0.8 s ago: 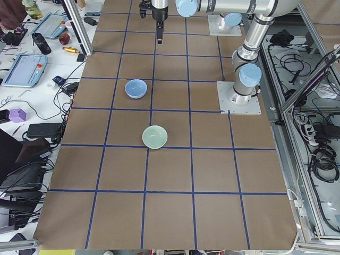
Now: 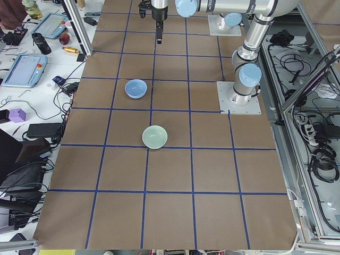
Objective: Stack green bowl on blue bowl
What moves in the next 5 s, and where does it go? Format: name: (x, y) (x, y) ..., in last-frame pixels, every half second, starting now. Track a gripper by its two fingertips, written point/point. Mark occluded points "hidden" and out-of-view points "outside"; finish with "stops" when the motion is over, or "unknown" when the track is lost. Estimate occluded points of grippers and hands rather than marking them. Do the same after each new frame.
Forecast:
green bowl: (155, 137) (155, 137) (155, 137) (155, 137) (155, 137) (155, 137) (155, 137) (155, 135) (153, 126) (145, 106) (138, 86)
black robot gripper: (159, 44)/(159, 40) (155, 54)/(155, 50) (151, 86)/(152, 80) (147, 119)/(149, 113) (147, 136)/(150, 129) (149, 147)/(152, 139) (150, 155)/(153, 146) (150, 152)/(152, 144) (147, 142)/(149, 135) (139, 119)/(140, 115) (130, 97)/(132, 94)

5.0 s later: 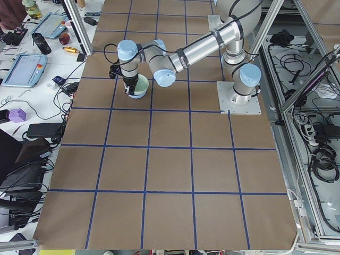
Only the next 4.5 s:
black robot gripper: (130, 95)/(131, 92) (130, 95)/(131, 93) (130, 96)/(132, 93) (131, 97)/(132, 94) (132, 98)/(133, 95) (133, 90)/(134, 86) (135, 75)/(135, 71) (143, 62)/(143, 59) (151, 50)/(151, 46) (157, 40)/(157, 37)

